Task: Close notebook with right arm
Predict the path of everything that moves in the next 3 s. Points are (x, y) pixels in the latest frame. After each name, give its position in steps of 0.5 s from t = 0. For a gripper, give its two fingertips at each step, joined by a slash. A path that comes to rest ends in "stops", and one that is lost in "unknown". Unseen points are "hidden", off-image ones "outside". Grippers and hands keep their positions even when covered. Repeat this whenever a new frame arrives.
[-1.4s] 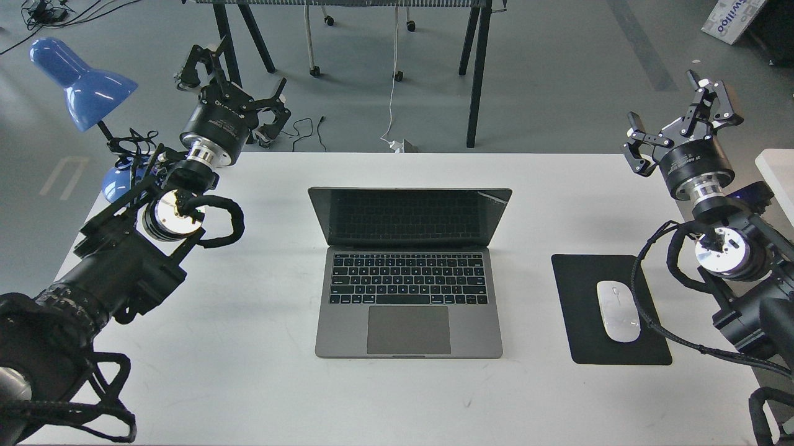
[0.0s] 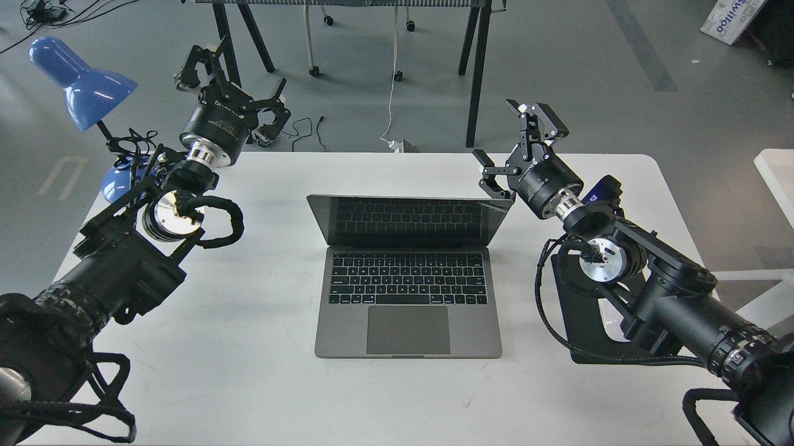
grey laptop: (408, 275) (408, 293) (408, 299) stops
robot's right gripper: (508, 105)/(477, 151) (493, 157)/(473, 203) (463, 218)/(460, 261) (454, 243)/(460, 283) (456, 250)/(464, 289) (496, 157)/(486, 201) (612, 43)/(562, 92)

